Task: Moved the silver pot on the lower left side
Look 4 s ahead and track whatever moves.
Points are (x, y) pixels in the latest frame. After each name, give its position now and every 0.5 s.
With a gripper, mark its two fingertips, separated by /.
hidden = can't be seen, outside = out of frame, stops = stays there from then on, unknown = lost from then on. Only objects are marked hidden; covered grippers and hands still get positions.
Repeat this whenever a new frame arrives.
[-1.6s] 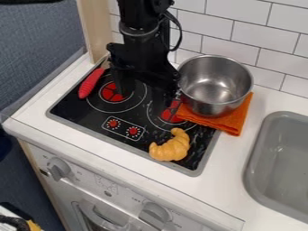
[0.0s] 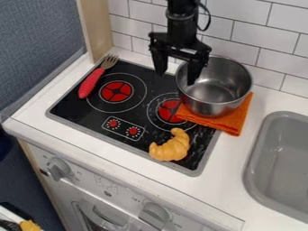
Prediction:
silver pot: (214, 85) (214, 86) (215, 89) (217, 65) (157, 81) (97, 96) (82, 101) (79, 105) (75, 108)
black gripper: (160, 75)/(191, 84) (169, 81)/(182, 85) (175, 83)/(180, 85) (175, 54)/(181, 56) (117, 68)/(122, 70) (58, 83)/(63, 85) (45, 84)/(57, 89) (42, 82)/(64, 90) (40, 80)/(71, 91)

